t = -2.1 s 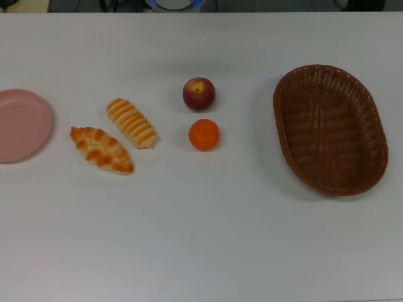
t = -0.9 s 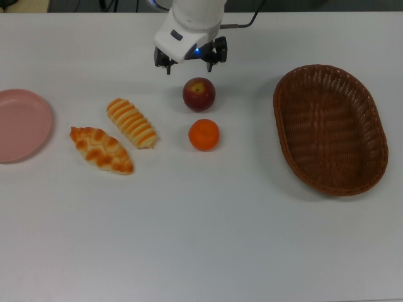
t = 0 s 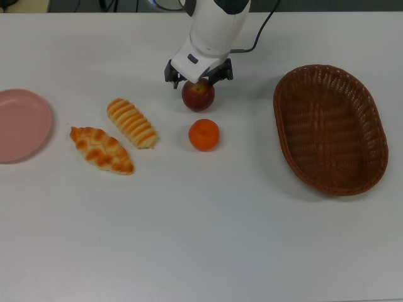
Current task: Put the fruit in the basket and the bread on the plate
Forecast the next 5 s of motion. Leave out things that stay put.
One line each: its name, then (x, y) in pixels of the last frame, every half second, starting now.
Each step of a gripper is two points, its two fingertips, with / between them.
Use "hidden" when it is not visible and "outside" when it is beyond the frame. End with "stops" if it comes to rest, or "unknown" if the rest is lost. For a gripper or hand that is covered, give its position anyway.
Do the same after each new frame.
red apple: (198, 94) (198, 94) (194, 96) (193, 96) (212, 86) (246, 67) (281, 82) (312, 82) (334, 97) (332, 123) (320, 145)
gripper: (177, 86)/(211, 85) (179, 86)/(213, 85) (183, 85)/(217, 84) (178, 91)/(211, 91) (177, 93)/(208, 93) (228, 62)/(264, 60) (264, 78)/(296, 76) (295, 78)/(326, 76) (267, 88)/(303, 90) (165, 111)/(204, 113) (114, 131)/(148, 118)

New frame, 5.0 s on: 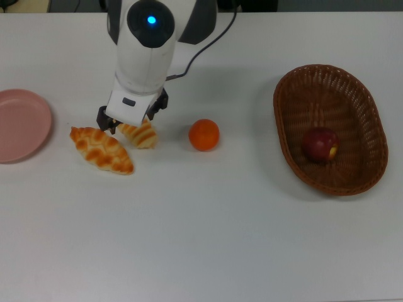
red apple: (320, 145) (332, 136) (336, 128) (331, 130) (328, 127) stops
striped bread roll: (132, 123) (132, 123) (132, 123) (128, 129) (118, 120) (35, 103) (10, 111) (13, 128) stops
gripper: (114, 131)/(148, 118) (112, 129)/(144, 115) (115, 129)/(144, 114) (116, 140)/(141, 131) (111, 129)/(127, 127) (31, 109)/(47, 112) outside/(19, 120) outside/(19, 120) (53, 90)/(94, 88) (161, 91)/(200, 81) (193, 118)/(229, 113)

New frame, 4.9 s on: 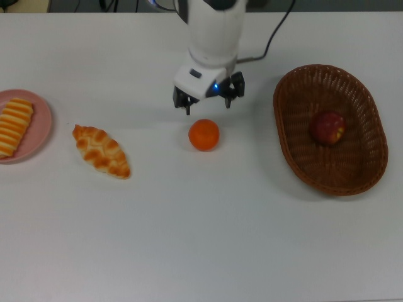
orange: (204, 135) (208, 135) (195, 137) (198, 137) (214, 128) (293, 90) (307, 106) (297, 110) stops
gripper: (190, 112)/(226, 106) (190, 128)/(225, 124) (179, 136)/(213, 132) (182, 138)/(213, 134) (198, 130)/(228, 126) (273, 93)/(302, 86) (293, 95)/(326, 89) (233, 117)/(271, 119) (119, 130)/(157, 121) (57, 135)/(93, 118) (68, 146)/(100, 128)

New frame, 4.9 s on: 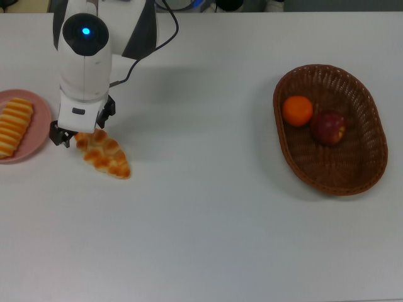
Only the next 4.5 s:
braided bread: (101, 151) (102, 151) (86, 160) (48, 156) (28, 126) (18, 122) (27, 121) stops
gripper: (68, 145)/(99, 127) (78, 156)/(109, 140) (85, 161)/(104, 156) (47, 155)/(60, 158) (26, 125)/(39, 127) (15, 112)/(34, 117) outside/(31, 113) outside/(39, 95) (88, 52)/(130, 47) (121, 33)/(164, 27)

